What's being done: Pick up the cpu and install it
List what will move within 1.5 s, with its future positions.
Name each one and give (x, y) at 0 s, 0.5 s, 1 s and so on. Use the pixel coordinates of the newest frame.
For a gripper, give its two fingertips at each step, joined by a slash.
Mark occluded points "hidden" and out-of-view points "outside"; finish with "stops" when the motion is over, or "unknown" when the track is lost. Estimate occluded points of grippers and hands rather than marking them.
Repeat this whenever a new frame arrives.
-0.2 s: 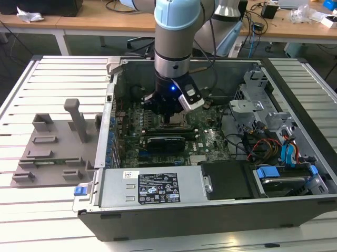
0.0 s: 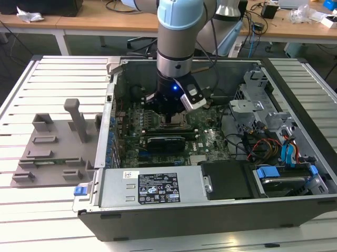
gripper: (168, 122)/(168, 122) (172, 121)/(172, 121) (173, 117)/(173, 117) (173, 115)/(173, 115)

